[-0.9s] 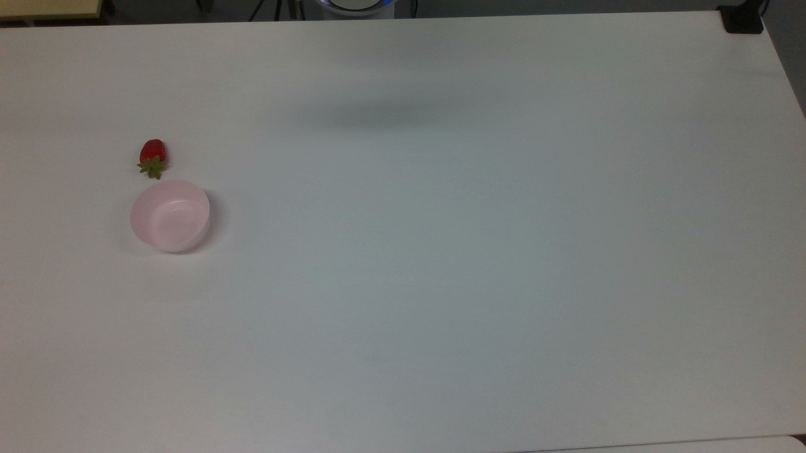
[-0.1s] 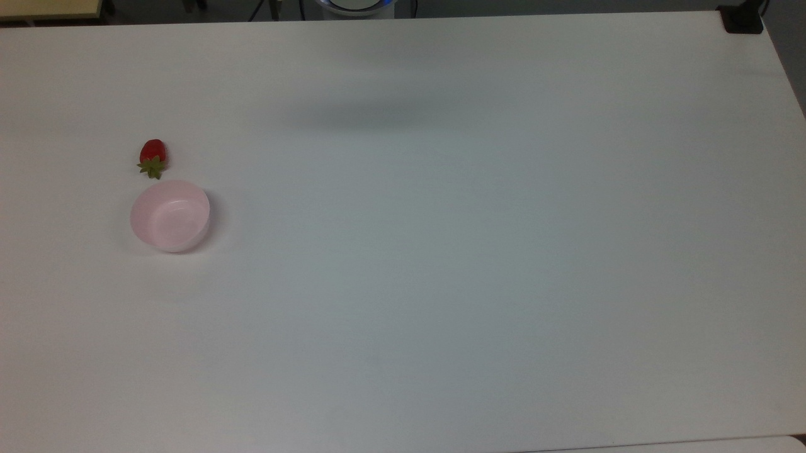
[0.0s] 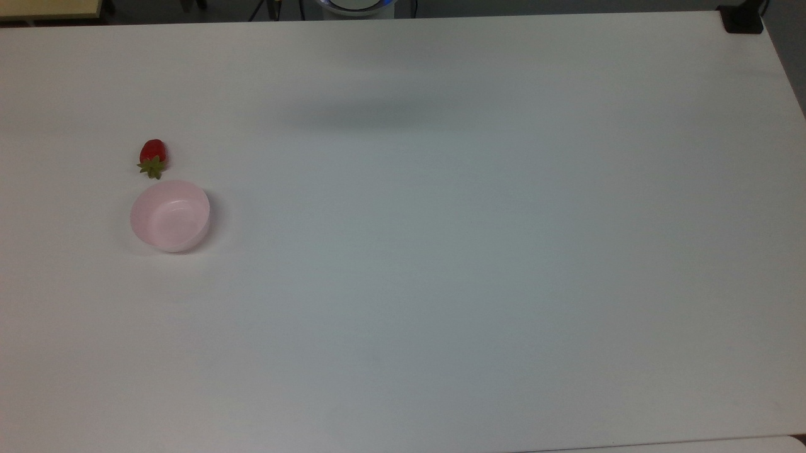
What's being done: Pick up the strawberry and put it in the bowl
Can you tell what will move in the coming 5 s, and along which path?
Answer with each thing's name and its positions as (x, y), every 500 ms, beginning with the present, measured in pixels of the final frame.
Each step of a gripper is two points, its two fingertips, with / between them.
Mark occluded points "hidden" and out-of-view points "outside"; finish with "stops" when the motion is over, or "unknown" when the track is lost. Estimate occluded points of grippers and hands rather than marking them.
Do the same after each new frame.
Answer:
red strawberry with green leaves: (152, 159) (152, 159) (152, 159) (152, 159) (152, 159) (152, 159) (149, 157) (124, 147) (164, 211) (180, 213) (181, 209)
gripper: (190, 6)/(269, 13) outside/(218, 3) (81, 42)/(155, 41) (80, 84)/(143, 75) (103, 121)/(157, 113) (122, 155)/(170, 152) (140, 162)/(167, 160) (118, 147)/(144, 148) (138, 204)/(169, 209) (184, 192)/(246, 201) (307, 75)/(376, 83)

